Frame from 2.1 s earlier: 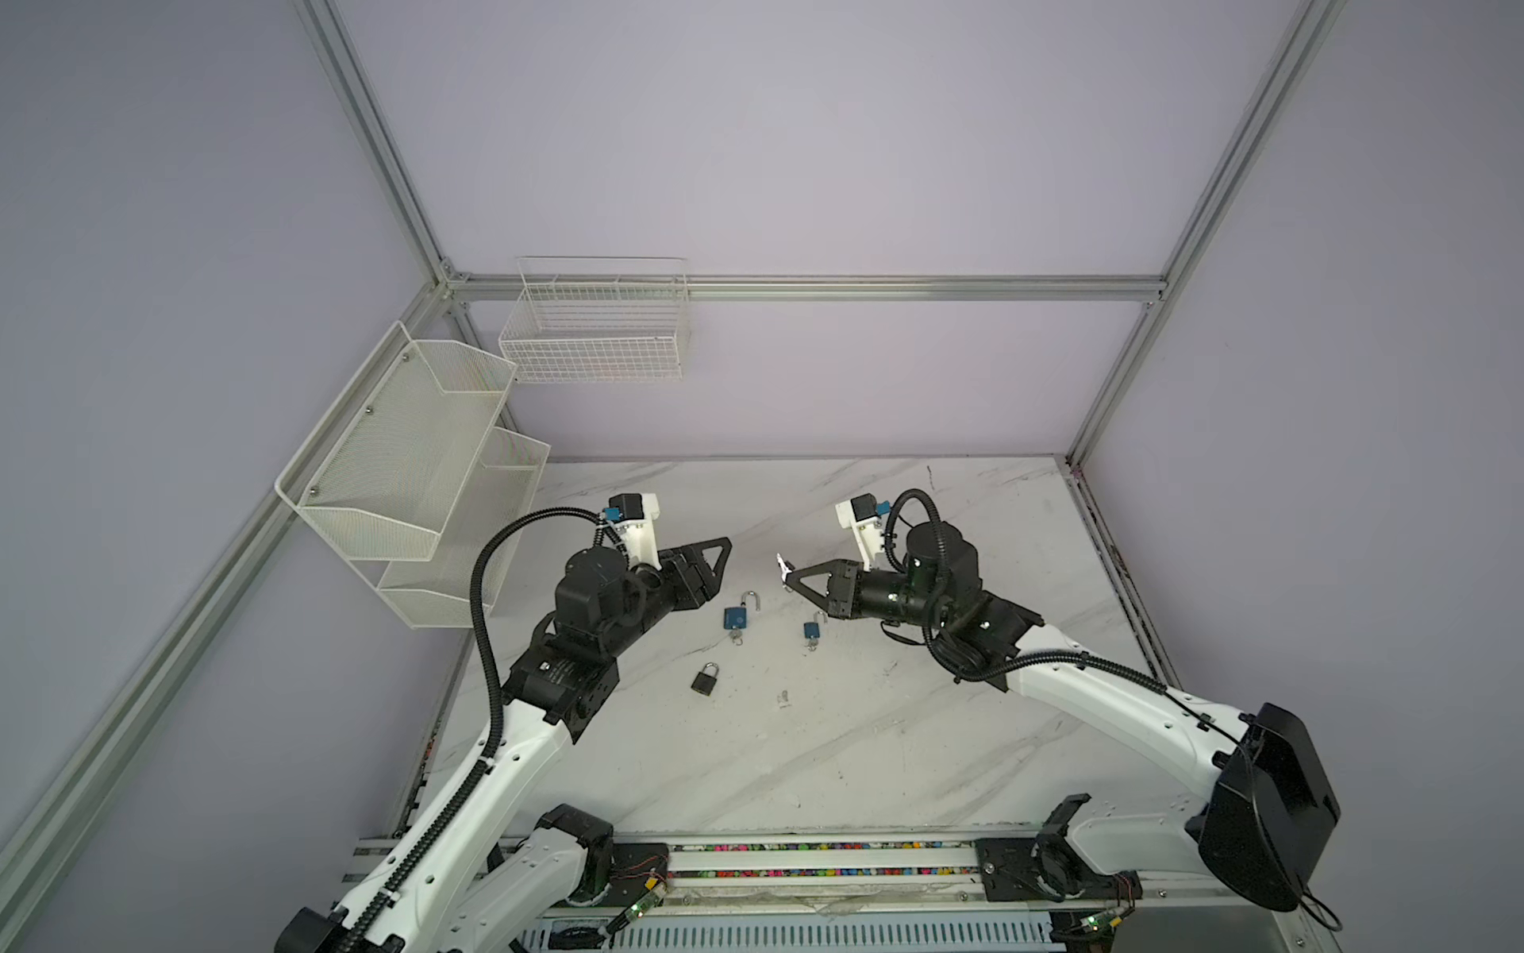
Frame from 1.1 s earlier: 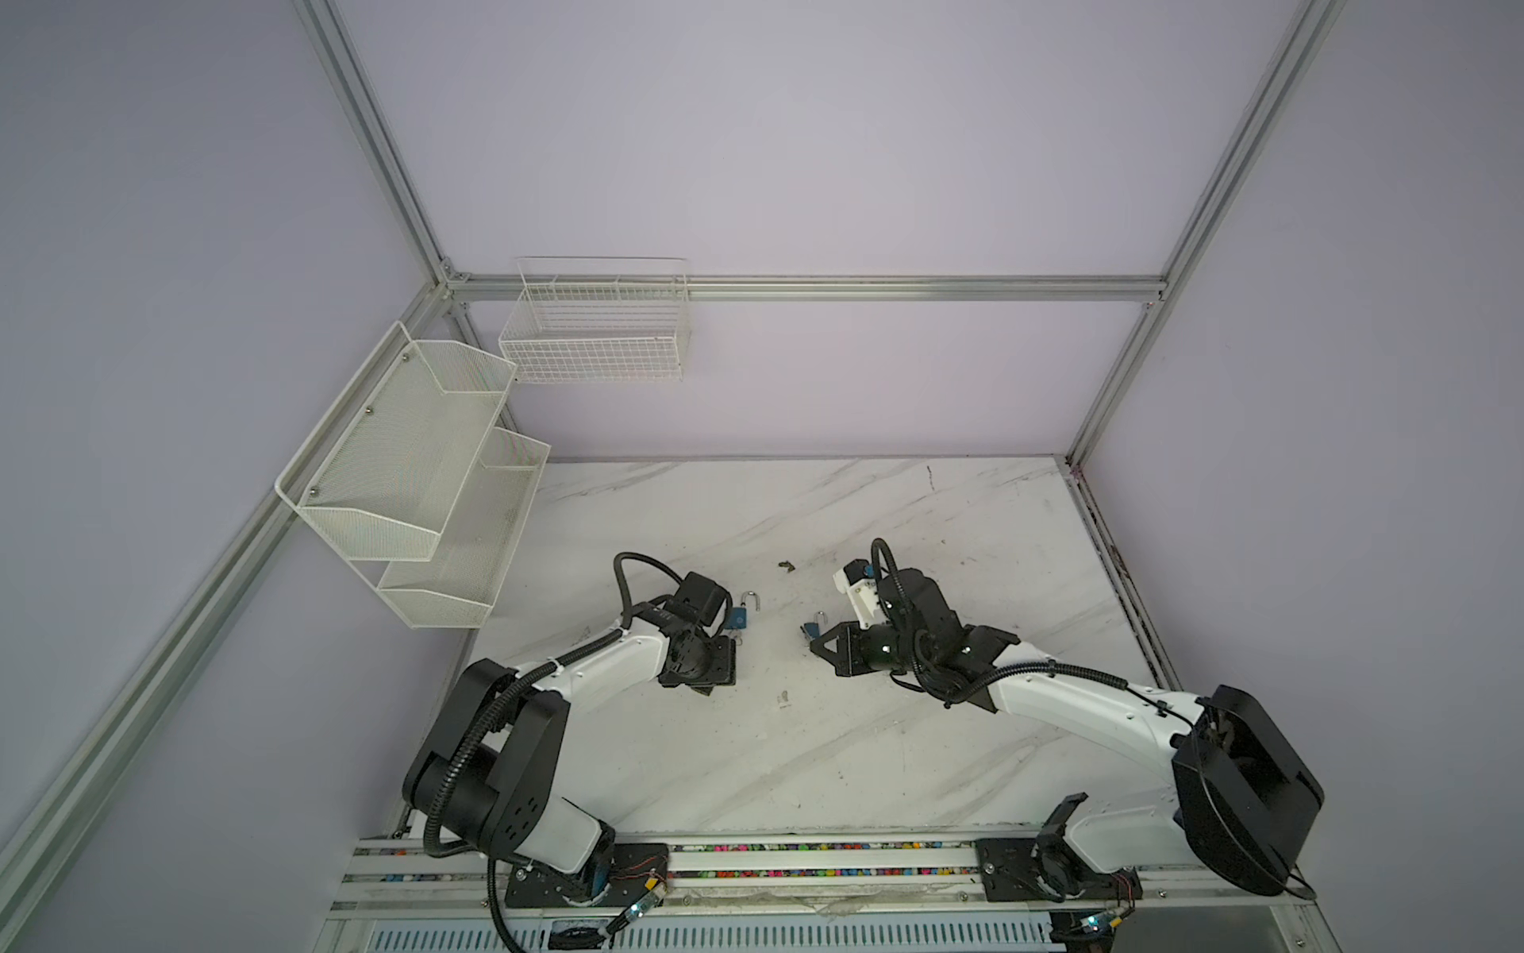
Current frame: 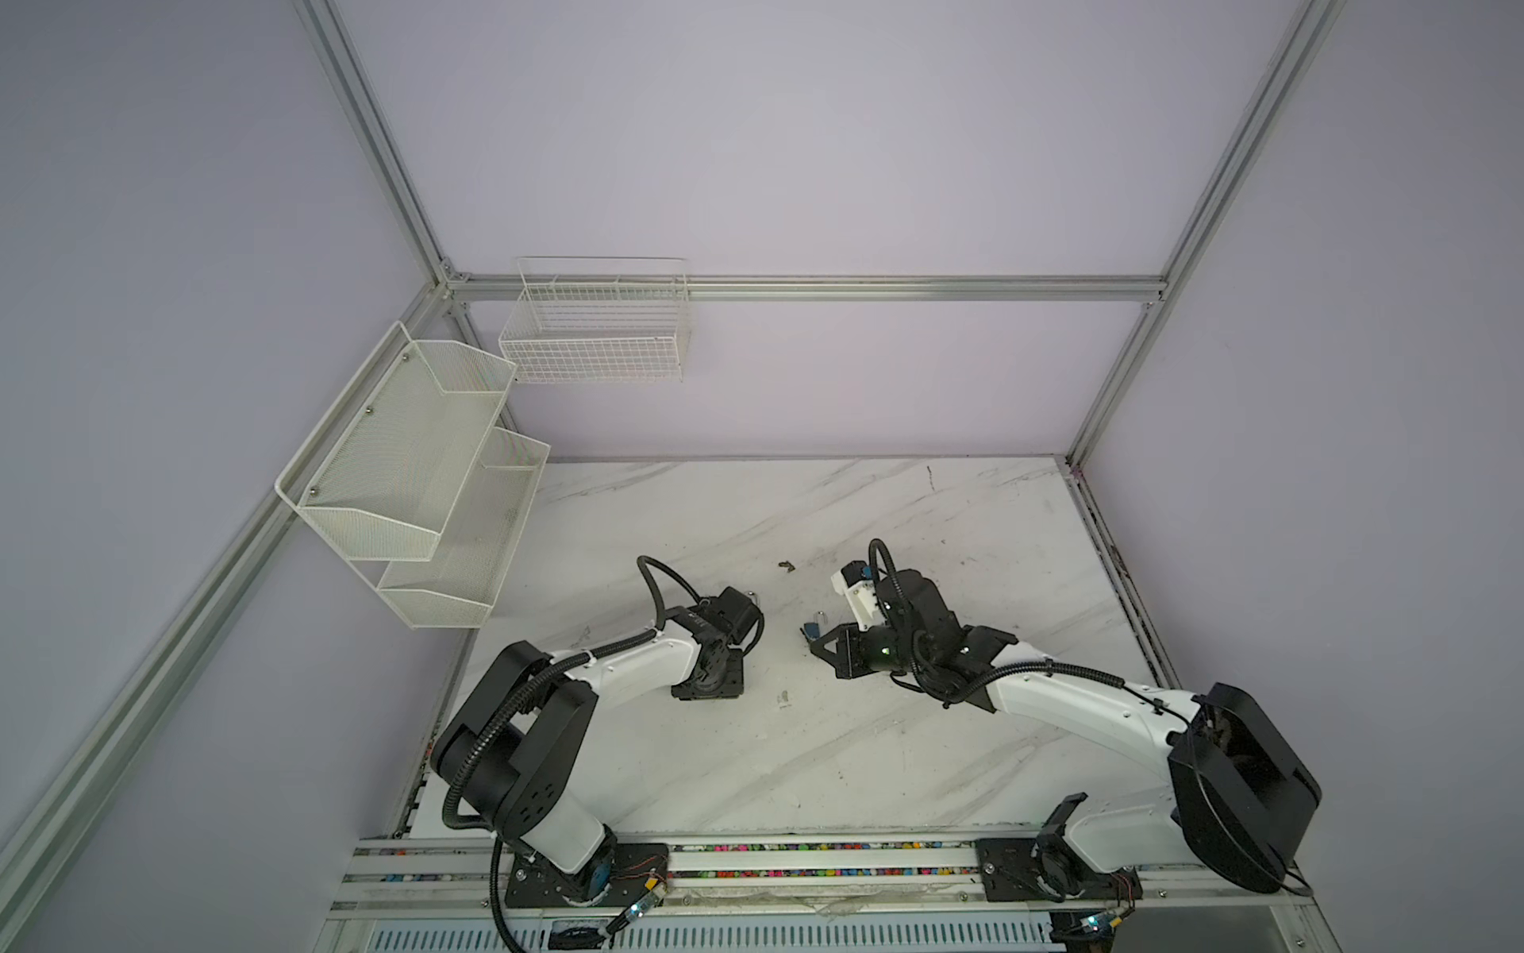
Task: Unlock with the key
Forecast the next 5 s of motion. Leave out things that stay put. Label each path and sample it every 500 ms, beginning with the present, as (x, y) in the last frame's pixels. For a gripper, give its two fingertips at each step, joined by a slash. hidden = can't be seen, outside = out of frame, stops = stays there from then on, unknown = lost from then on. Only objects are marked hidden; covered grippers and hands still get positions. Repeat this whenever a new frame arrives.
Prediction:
small silver key: (807, 639) (807, 646) (809, 648) (814, 650) (772, 659) (756, 651) (750, 641) (750, 639) (750, 631) (752, 624) (755, 619)
robot's left gripper: (699, 687)/(725, 686) (705, 686)/(726, 685) (705, 689)/(722, 686) (716, 658)/(732, 650) (728, 639)/(741, 626) (730, 629)/(741, 616) (729, 628)/(740, 615) (729, 624)/(741, 611) (731, 620)/(743, 607) (731, 615)/(744, 603) (744, 603)/(755, 590)
robot's right gripper: (813, 649)/(814, 649) (814, 658)/(816, 657) (814, 657)/(816, 657) (821, 659)/(823, 659) (777, 670)/(778, 669) (757, 654)/(758, 653) (755, 649)/(757, 649) (753, 647)/(754, 647) (755, 639)/(756, 638) (752, 635)/(753, 634) (759, 615)/(760, 615)

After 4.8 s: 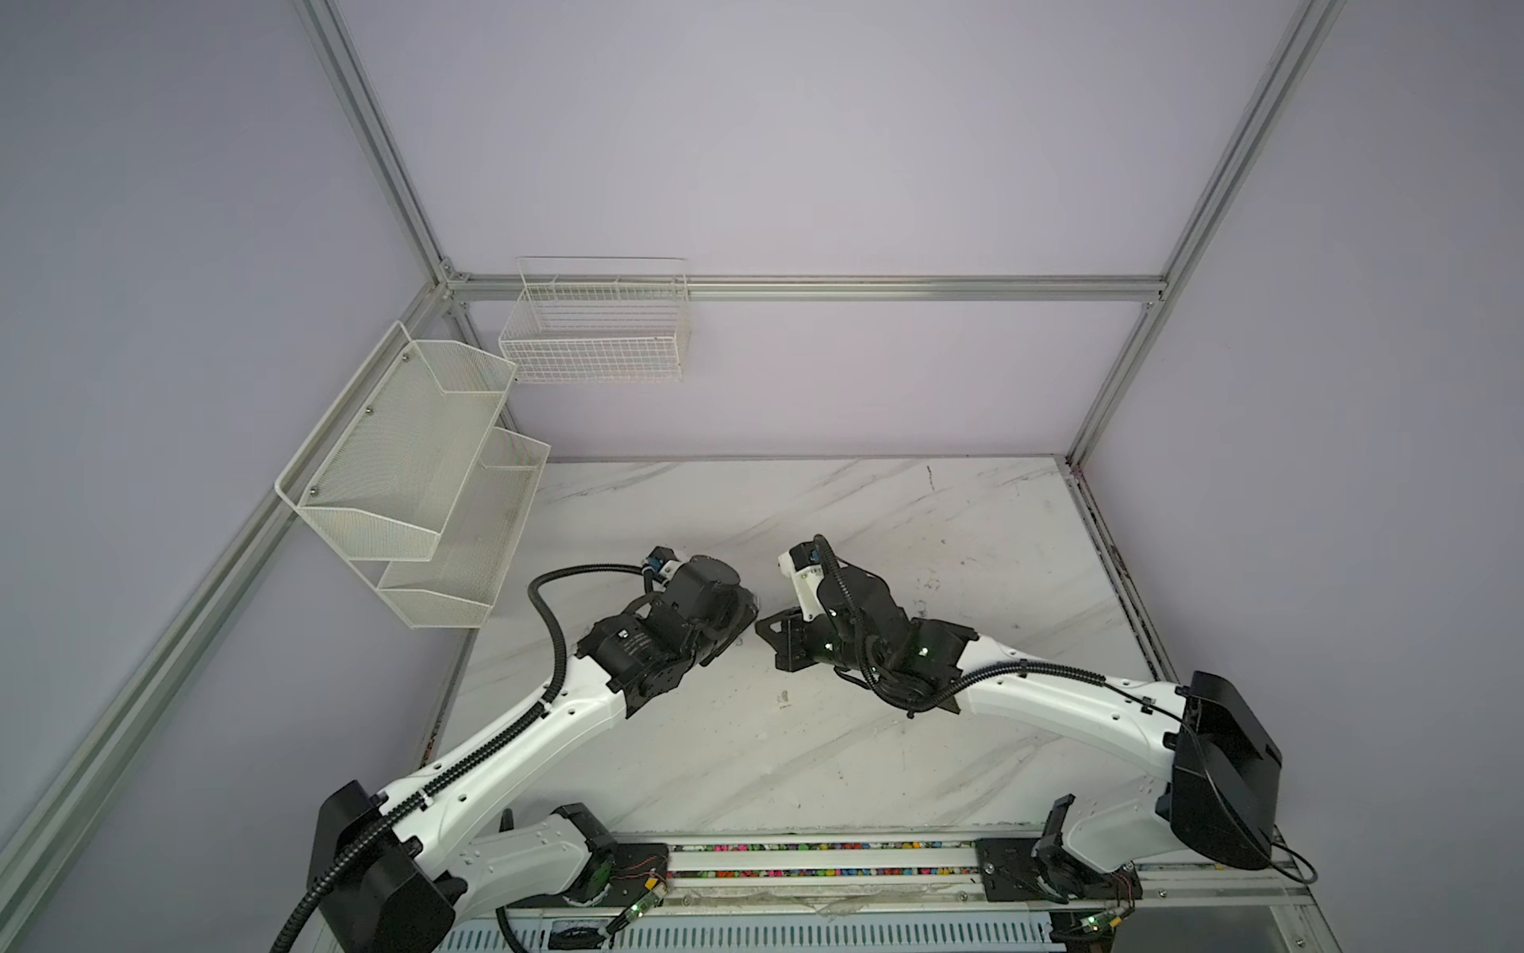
black padlock: hidden hidden (724, 584) (730, 582) (727, 591) (753, 588) (779, 588) (788, 587) stops
robot's left gripper: (738, 610)/(751, 598) (745, 601)/(756, 588) (732, 594)/(741, 580) (740, 590)/(748, 576) (738, 599)/(747, 586) (741, 589)/(757, 590) (774, 591)/(788, 602) (781, 584)/(795, 595) stops
robot's right gripper: (756, 628)/(758, 627) (756, 612)/(758, 611) (742, 601)/(743, 601) (753, 600)/(754, 601) (762, 605)/(770, 609) (801, 589)/(830, 588) (785, 567)/(824, 559) (779, 555)/(824, 547) (804, 556)/(848, 549) (812, 570)/(854, 560) (803, 563)/(844, 552)

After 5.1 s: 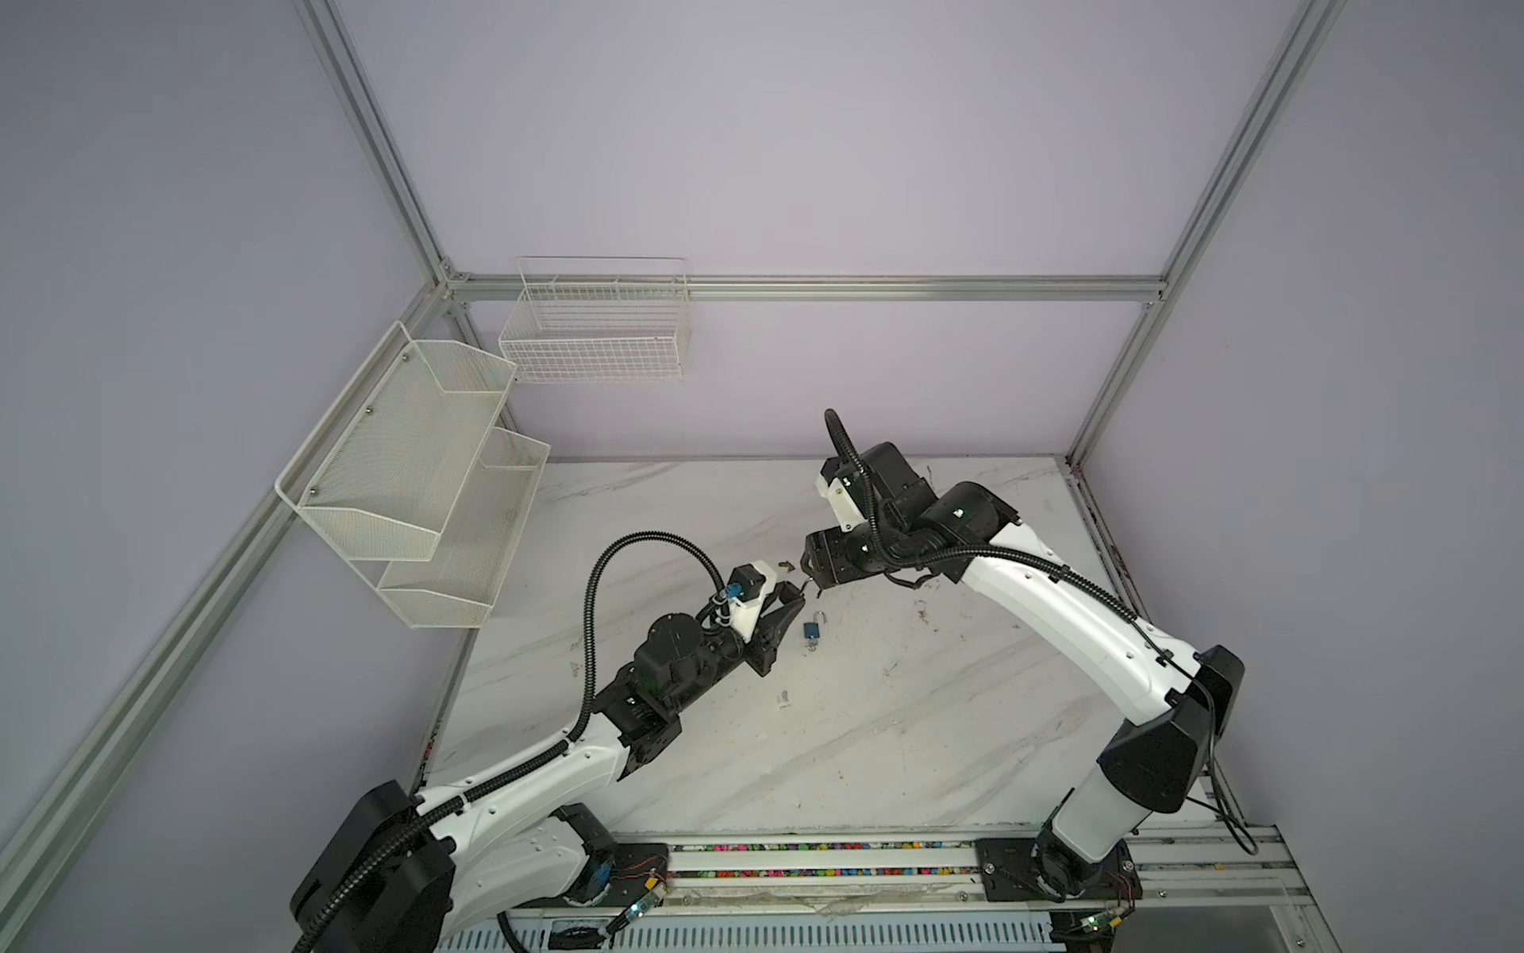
black padlock: (798, 591) (798, 586) (795, 591) (795, 592) (796, 587) (796, 585) (793, 591) hidden hidden (805, 703) (805, 703)
robot's left gripper: (786, 586)/(800, 598) (784, 580)/(798, 592) (781, 586)/(796, 598) (781, 590)/(795, 601) (785, 579)/(799, 590) (784, 581)/(798, 591) (789, 625)/(805, 627) (806, 695)/(823, 695) (797, 707)/(814, 706) (764, 662)/(827, 653) (546, 615)/(607, 588)
robot's right gripper: (804, 565)/(845, 554) (816, 575)/(857, 564) (817, 570)/(855, 560) (814, 584)/(852, 574) (813, 587)/(852, 575) (815, 577)/(856, 566) (848, 556)/(900, 555) (871, 571)/(920, 577) (892, 568)/(939, 578) (915, 543)/(967, 557) (1009, 548)/(1063, 574)

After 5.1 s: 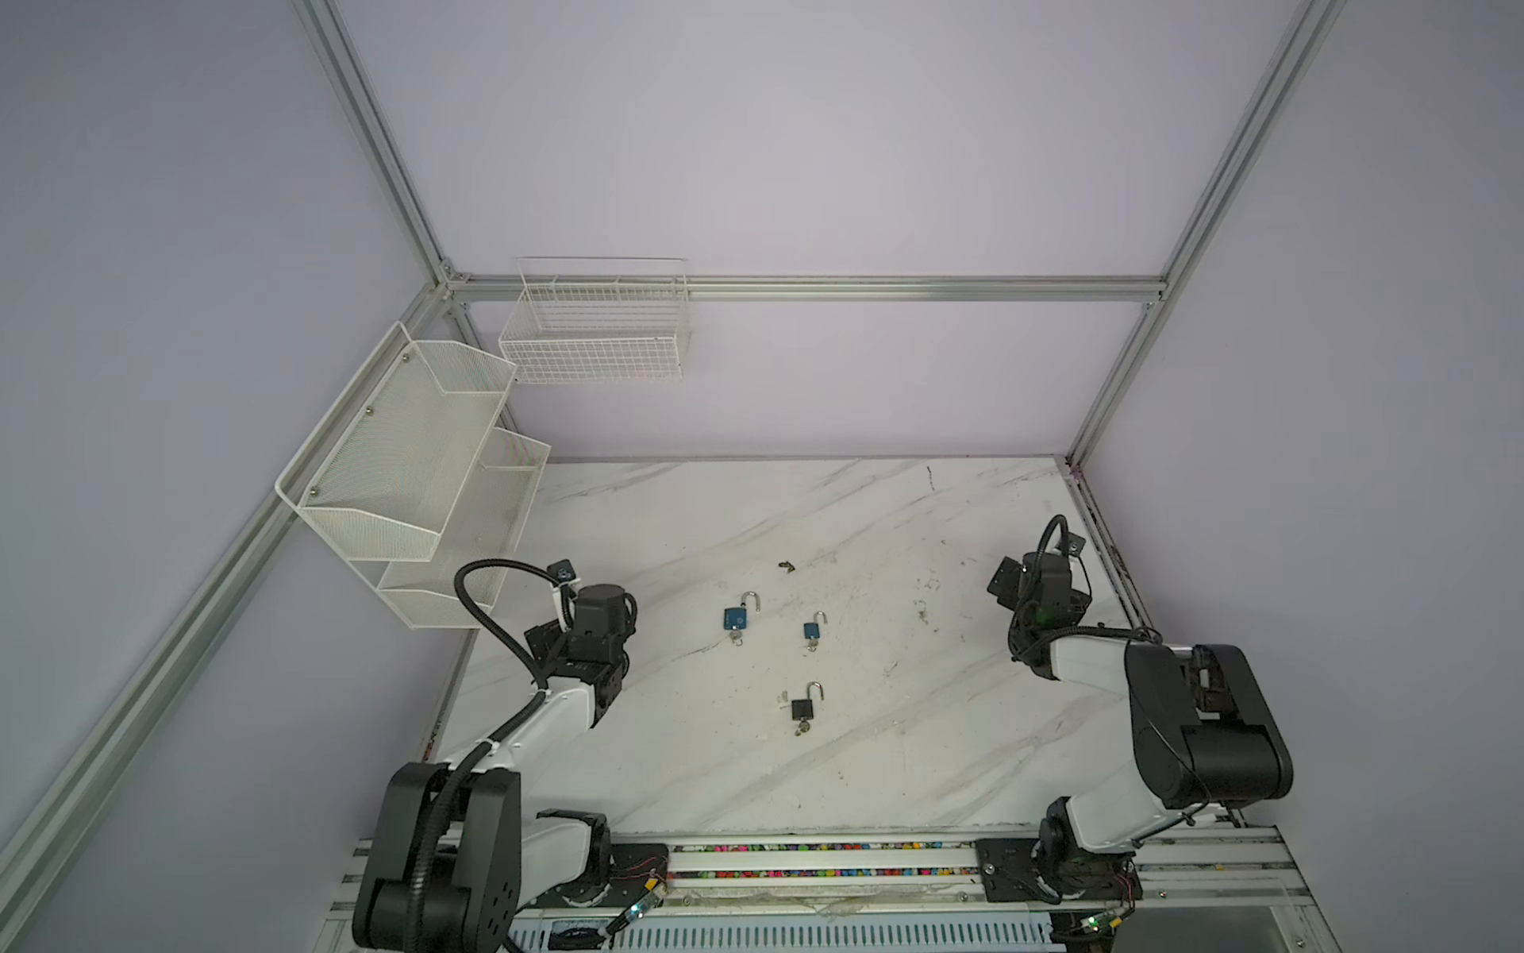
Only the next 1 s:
robot's left gripper: (542, 626)/(602, 603) (587, 598)/(645, 596) (579, 596)/(637, 592)
robot's right gripper: (1011, 564)/(1065, 589) (970, 553)/(1024, 559) (968, 547)/(1023, 552)

